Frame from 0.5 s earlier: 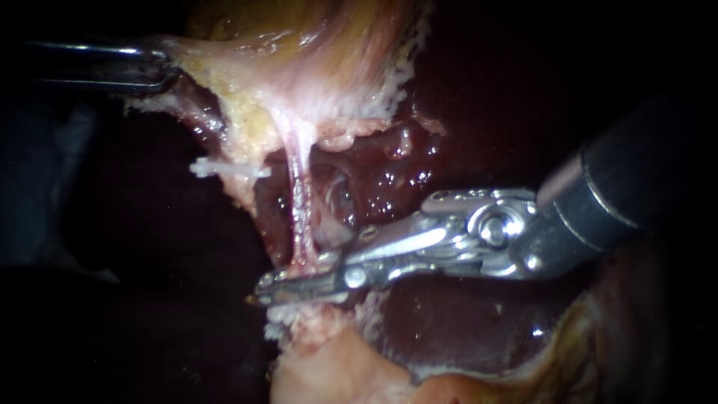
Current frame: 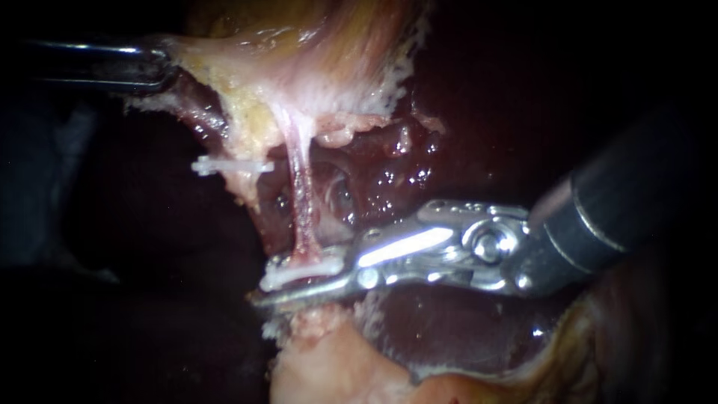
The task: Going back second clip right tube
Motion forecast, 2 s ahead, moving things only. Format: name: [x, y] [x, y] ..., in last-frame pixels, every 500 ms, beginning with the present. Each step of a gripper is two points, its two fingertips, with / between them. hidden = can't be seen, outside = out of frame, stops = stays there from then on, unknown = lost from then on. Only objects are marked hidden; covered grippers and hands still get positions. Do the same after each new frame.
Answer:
white surgical clip: [298, 293] [309, 276] [310, 273] [318, 273] [326, 274]
yellowish gallbladder: [296, 65] [297, 64] [299, 65] [309, 71] [319, 76]
left gripper: [172, 56]/[175, 82] [172, 56]/[175, 82] [177, 61]/[180, 87] [204, 81]/[205, 104] [231, 101]/[230, 122]
right gripper: [263, 288]/[251, 302] [292, 261]/[285, 290] [353, 219]/[343, 284] [389, 208]/[383, 276] [425, 196]/[423, 268]

